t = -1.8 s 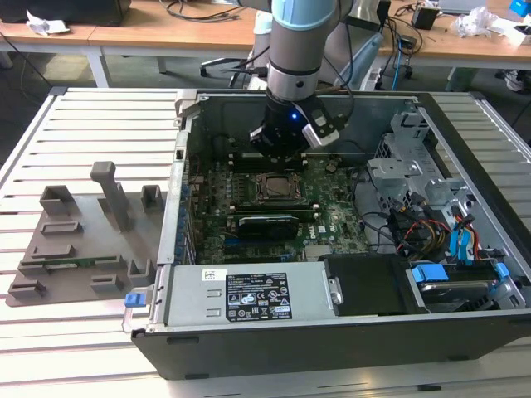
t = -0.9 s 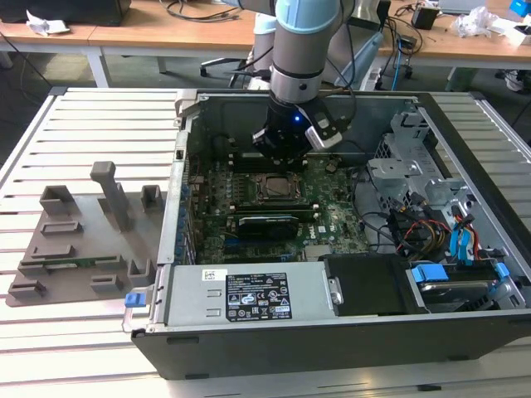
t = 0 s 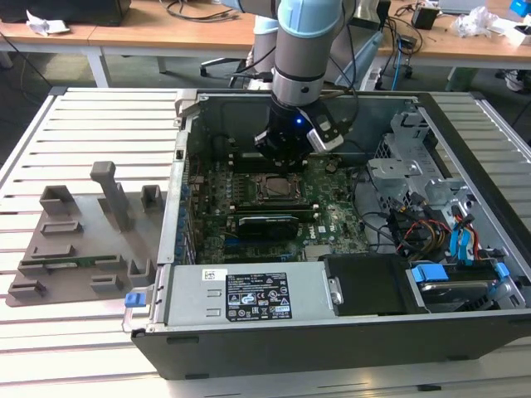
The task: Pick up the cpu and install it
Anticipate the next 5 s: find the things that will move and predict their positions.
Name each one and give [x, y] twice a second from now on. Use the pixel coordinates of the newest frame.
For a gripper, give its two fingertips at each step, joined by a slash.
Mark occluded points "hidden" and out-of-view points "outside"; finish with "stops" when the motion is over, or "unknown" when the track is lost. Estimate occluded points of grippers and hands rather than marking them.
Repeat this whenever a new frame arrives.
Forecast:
gripper: [283, 174]/[282, 174] [283, 171]/[283, 171] [284, 170]/[284, 170] [284, 172]/[284, 172] [285, 172]/[284, 172] [285, 169]/[285, 169] [285, 167]/[285, 167] [286, 165]/[286, 165] [287, 163]/[286, 163] [288, 160]/[287, 160] [289, 157]/[288, 157]

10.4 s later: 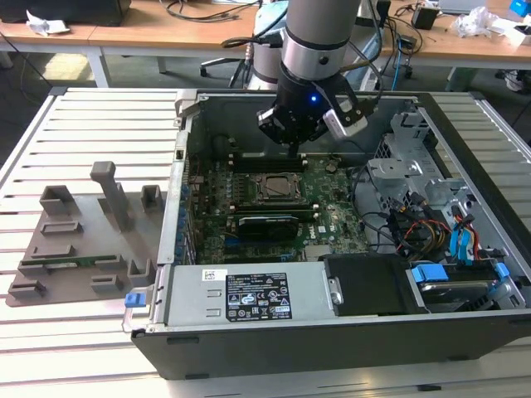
gripper: [291, 158]/[290, 158] [293, 168]/[292, 168] [293, 174]/[293, 174] [293, 181]/[293, 181] [290, 189]/[290, 189] [288, 194]/[288, 194] [287, 196]/[286, 196] [284, 196]/[284, 196] [279, 200]/[278, 200] [267, 205]/[267, 205] [258, 203]/[258, 203]

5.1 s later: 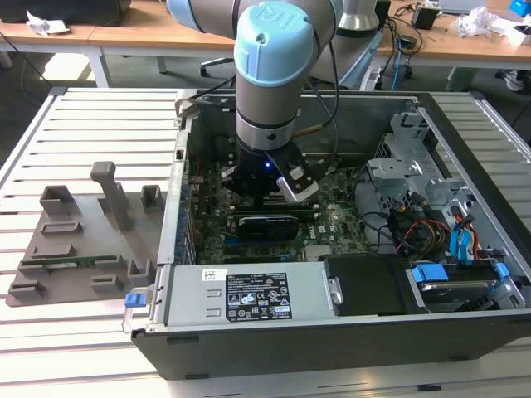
gripper: [257, 203]/[257, 203] [255, 202]/[255, 202] [254, 199]/[254, 199] [257, 200]/[257, 200] [265, 199]/[265, 199] [268, 199]/[268, 200] [273, 199]/[272, 199] [276, 198]/[276, 198] [279, 197]/[279, 197] [281, 194]/[281, 194] [282, 190]/[281, 190]

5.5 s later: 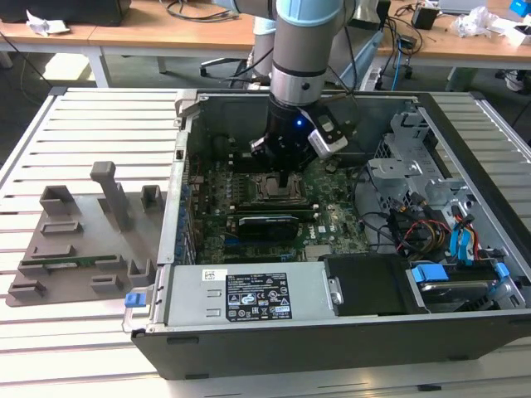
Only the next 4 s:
gripper: [282, 185]/[281, 185] [282, 179]/[282, 179] [283, 175]/[283, 175] [284, 170]/[283, 170] [284, 167]/[284, 167] [285, 162]/[285, 162] [286, 159]/[285, 159] [286, 155]/[286, 155] [287, 152]/[287, 153]

